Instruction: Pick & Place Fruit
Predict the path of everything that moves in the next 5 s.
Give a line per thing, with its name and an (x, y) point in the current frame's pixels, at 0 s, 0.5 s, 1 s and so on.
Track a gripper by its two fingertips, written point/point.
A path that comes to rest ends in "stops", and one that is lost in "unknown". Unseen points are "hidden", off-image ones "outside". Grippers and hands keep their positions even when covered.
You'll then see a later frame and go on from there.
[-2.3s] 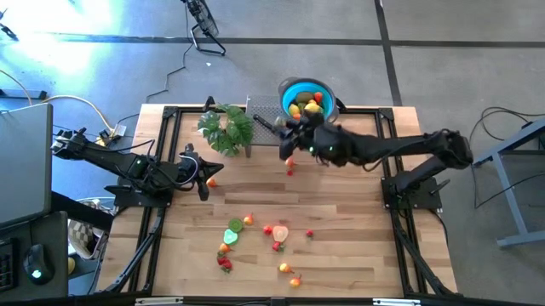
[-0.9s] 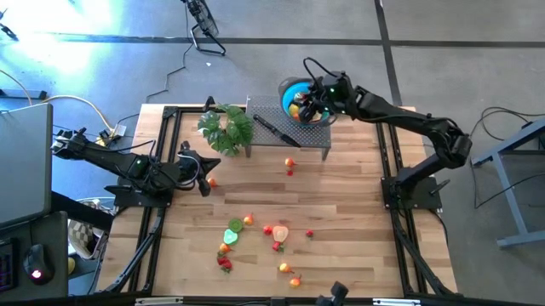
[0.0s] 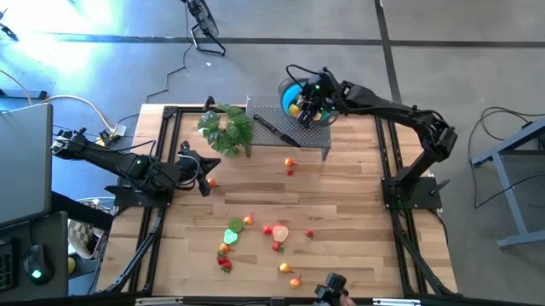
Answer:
robot's left gripper: (221, 160)/(221, 160) (221, 160)/(221, 160) (221, 161)/(221, 161) (221, 162)/(221, 162) (222, 164)/(222, 164) (222, 164)/(222, 164) (223, 163)/(223, 163) (218, 163)/(218, 163) (211, 166)/(211, 166) stops
robot's right gripper: (300, 105)/(304, 99) (295, 103)/(302, 93) (295, 102)/(301, 93) (291, 115)/(295, 107) (289, 142)/(292, 135) (290, 176)/(293, 169) (297, 200)/(300, 193) (300, 209)/(303, 202) (302, 202)/(305, 194) (308, 215)/(308, 206) (301, 220)/(302, 211)

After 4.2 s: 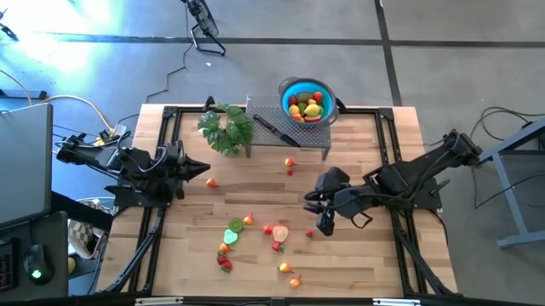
robot's right gripper: (305, 207)/(308, 200) (307, 219)/(307, 211) (300, 222)/(300, 209) (300, 225)/(298, 209) (303, 242)/(298, 228) (309, 244)/(302, 232) (311, 246)/(303, 235) (311, 247)/(303, 236) (315, 245)/(306, 234) (311, 243)/(307, 237) (308, 242)/(307, 240)

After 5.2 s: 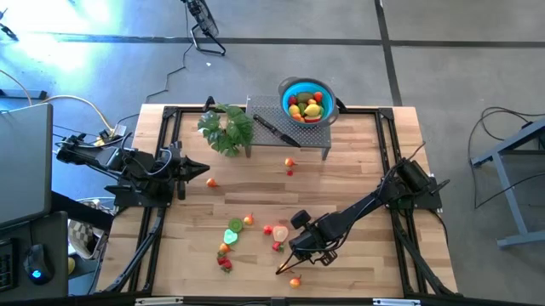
robot's right gripper: (308, 241)/(307, 240) (306, 241)/(306, 241) (294, 239)/(294, 239) (275, 225)/(275, 225) (261, 199)/(261, 199) (271, 157)/(271, 156) (280, 124)/(280, 124) (296, 93)/(296, 93) (308, 86)/(308, 86) stops

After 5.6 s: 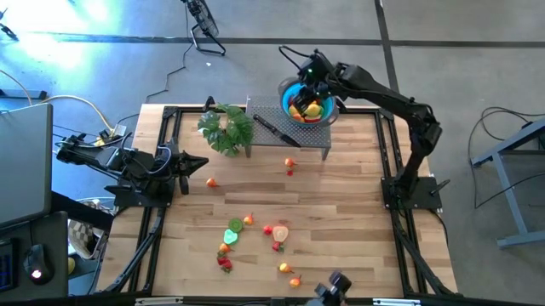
robot's left gripper: (209, 160)/(209, 160) (209, 160)/(209, 160) (210, 163)/(210, 163) (210, 172)/(210, 172) (206, 183)/(206, 183) (205, 191)/(205, 191) (208, 206)/(208, 206) (214, 210)/(214, 210) (215, 206)/(215, 215) (215, 202)/(216, 221) (218, 204)/(222, 220)
robot's right gripper: (302, 94)/(306, 91) (281, 110)/(284, 106) (265, 125)/(267, 121) (258, 145)/(259, 141) (252, 155)/(253, 150) (250, 176)/(251, 172) (253, 191)/(253, 189) (260, 187)/(260, 187) (265, 188)/(265, 188) stops

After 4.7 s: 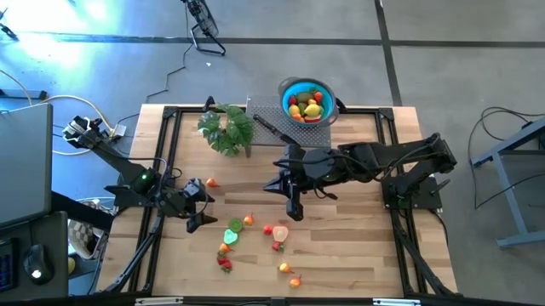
robot's left gripper: (215, 202)/(218, 220) (225, 206)/(228, 221) (217, 203)/(231, 217) (225, 213)/(241, 225) (226, 216)/(241, 229) (231, 219)/(244, 234) (230, 219)/(243, 234) (230, 219)/(241, 231) (231, 220)/(240, 230) (229, 220)/(237, 229) (226, 215)/(234, 225)
robot's right gripper: (266, 188)/(266, 188) (269, 190)/(269, 190) (283, 196)/(283, 196) (285, 185)/(285, 185) (285, 184)/(285, 183) stops

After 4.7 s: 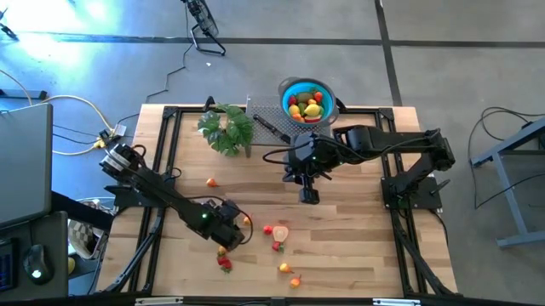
kiwi half: (232, 222) (227, 213) (222, 197) (213, 174) (207, 152) (223, 136) (237, 126) (240, 126) (243, 127) stops
robot's left gripper: (228, 219)/(237, 228) (226, 213)/(234, 223) (226, 201)/(233, 209) (220, 169)/(219, 176) (215, 149)/(214, 157) (235, 136)/(233, 143) (249, 128)/(247, 133) (249, 127)/(247, 133) (253, 130)/(251, 135) stops
robot's right gripper: (285, 181)/(285, 180) (288, 179)/(288, 179) (301, 175)/(301, 174) (300, 160)/(300, 159) (289, 134)/(289, 134) (277, 130)/(277, 130) (273, 129)/(273, 124) (255, 139)/(256, 110) (243, 149)/(242, 118) (243, 148)/(242, 118) (243, 143)/(242, 122)

